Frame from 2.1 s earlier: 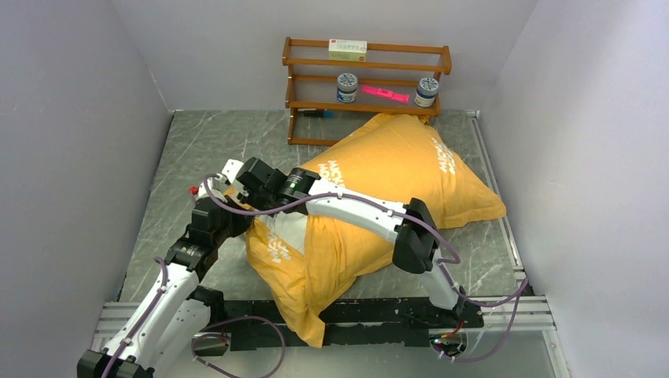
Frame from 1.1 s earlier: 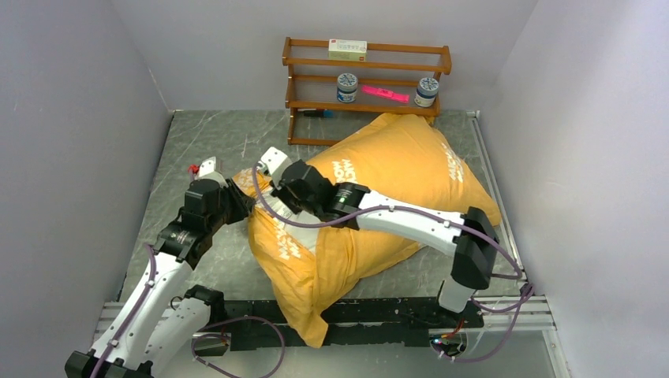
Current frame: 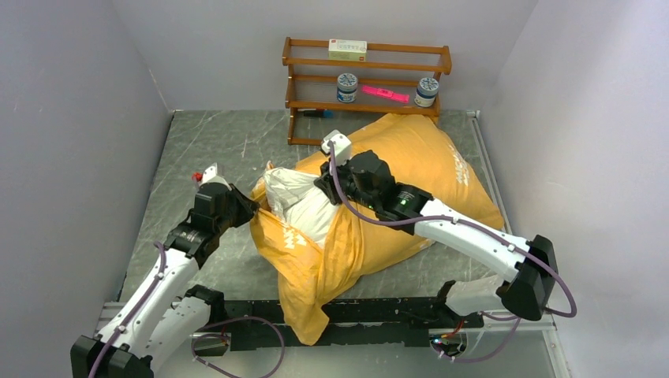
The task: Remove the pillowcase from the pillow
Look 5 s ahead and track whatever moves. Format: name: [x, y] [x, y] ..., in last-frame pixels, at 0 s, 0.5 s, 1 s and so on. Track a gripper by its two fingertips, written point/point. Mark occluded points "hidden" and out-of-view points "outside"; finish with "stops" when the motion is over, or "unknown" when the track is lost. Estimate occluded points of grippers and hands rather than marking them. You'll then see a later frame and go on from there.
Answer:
orange printed pillowcase: [370, 209] [375, 208] [376, 204] [380, 199] [383, 194] stops
robot's left gripper: [254, 205]/[255, 204] [268, 203]/[271, 201] [261, 182]/[275, 178] [239, 177]/[267, 175] [251, 191]/[277, 194] [257, 205]/[281, 204] [267, 216]/[287, 213] [272, 225]/[291, 222] [271, 233]/[287, 229] [271, 234]/[286, 229] [263, 230]/[283, 223]
robot's right gripper: [317, 180]/[318, 180] [317, 177]/[317, 177] [308, 158]/[308, 158] [304, 144]/[304, 144] [294, 154]/[305, 146] [296, 185]/[325, 165] [301, 219]/[331, 199] [295, 235]/[325, 216] [314, 232]/[344, 218] [333, 237]/[362, 228] [322, 235]/[349, 221]

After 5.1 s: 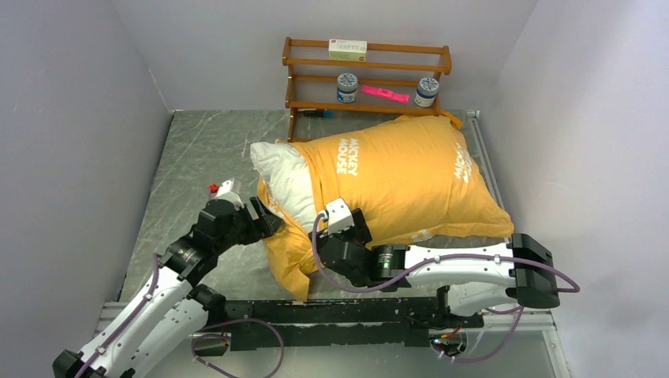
robot's left gripper: [262, 227]/[282, 220] [270, 227]/[291, 219] [278, 227]/[302, 221] [271, 238]/[291, 231] [276, 246]/[285, 241] [283, 244]/[285, 243] [284, 244]/[285, 243] [284, 244]/[285, 244] [282, 244]/[283, 244] [284, 242]/[285, 242] [290, 239]/[291, 239]
robot's right gripper: [321, 235]/[348, 221] [320, 234]/[347, 220] [321, 234]/[348, 221] [325, 233]/[352, 222] [326, 234]/[351, 222] [305, 250]/[324, 220] [285, 237]/[297, 204] [291, 237]/[302, 206] [294, 225]/[301, 209] [302, 211]/[302, 211] [310, 205]/[311, 204]

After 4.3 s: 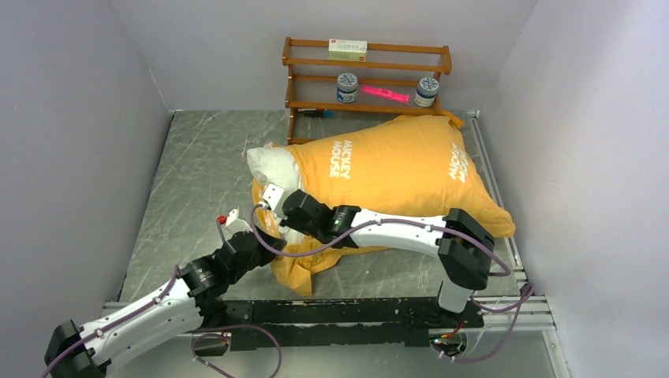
orange printed pillowcase: [386, 191] [388, 190] [391, 189] [390, 184] stops
white pillow: [376, 185] [379, 183] [381, 182] [382, 177] [382, 174] [382, 170] [383, 169] [383, 170] stops
robot's left gripper: [283, 243]/[284, 242] [288, 240]/[289, 239] [294, 236]/[295, 236] [288, 232]/[297, 231] [300, 254]/[311, 255] [287, 251]/[306, 252] [284, 231]/[304, 227] [284, 217]/[303, 214] [299, 219]/[300, 219] [302, 233]/[303, 233] [302, 238]/[302, 238]
robot's right gripper: [299, 214]/[299, 213] [310, 206]/[310, 206] [309, 199]/[309, 199] [301, 186]/[302, 185] [298, 170]/[298, 170] [306, 157]/[307, 157] [307, 164]/[307, 163] [306, 166]/[307, 166] [307, 168]/[308, 167] [309, 176]/[309, 176] [310, 177]/[311, 177]

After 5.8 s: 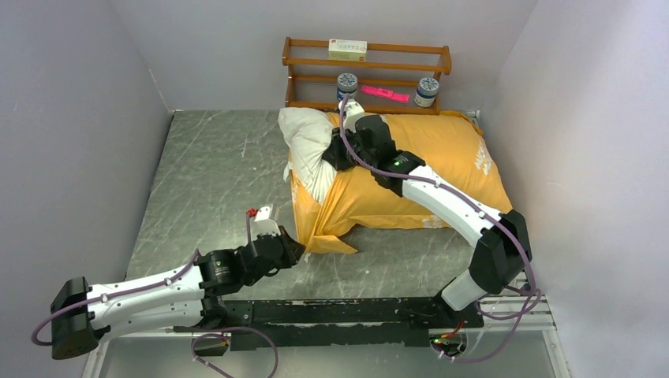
robot's left gripper: [303, 249]/[304, 249] [293, 235]/[316, 235] [289, 208]/[316, 204] [297, 202]/[319, 199] [294, 219]/[306, 216] [271, 254]/[285, 251] [294, 223]/[312, 220] [305, 212]/[319, 209] [308, 221]/[308, 221] [290, 238]/[299, 236] [297, 205]/[318, 198]
robot's right gripper: [325, 153]/[325, 153] [332, 148]/[332, 147] [328, 157]/[329, 156] [327, 158]/[328, 158] [325, 167]/[325, 166] [330, 150]/[331, 149] stops

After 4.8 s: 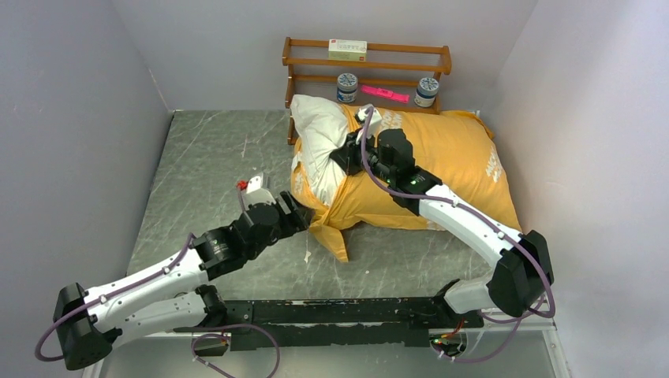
robot's left gripper: [292, 217]/[313, 210] [300, 202]/[318, 197] [297, 213]/[309, 208] [296, 217]/[303, 213] [274, 246]/[281, 243] [278, 213]/[299, 210] [296, 198]/[319, 208] [303, 214]/[325, 225] [315, 222]/[321, 225] [312, 219]/[312, 220] [312, 214]/[312, 214]
robot's right gripper: [331, 152]/[332, 152] [331, 155]/[332, 155] [330, 162]/[331, 162] [332, 166]/[332, 165] [355, 141]/[356, 141] [343, 151]/[344, 151] [327, 168]/[328, 167] [320, 176]/[321, 176] [314, 181]/[314, 180] [317, 172]/[329, 162] [339, 205]/[360, 186]

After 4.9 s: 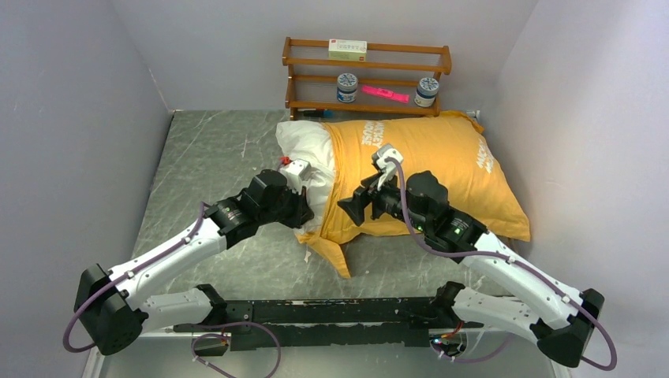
robot's left gripper: [312, 214]/[312, 214] [314, 214]/[314, 214] [313, 213]/[314, 213] [308, 209]/[308, 210] [298, 202]/[299, 202] [296, 197]/[296, 197] [296, 199]/[296, 199] [298, 201]/[298, 201] [300, 202]/[300, 202] stops
robot's right gripper: [338, 201]/[359, 182] [326, 246]/[345, 227] [314, 250]/[328, 237] [329, 233]/[329, 233] [355, 221]/[355, 220] [367, 215]/[367, 215] [341, 234]/[349, 223] [320, 249]/[322, 225] [316, 249]/[311, 228] [314, 238]/[310, 222] [321, 231]/[320, 224]

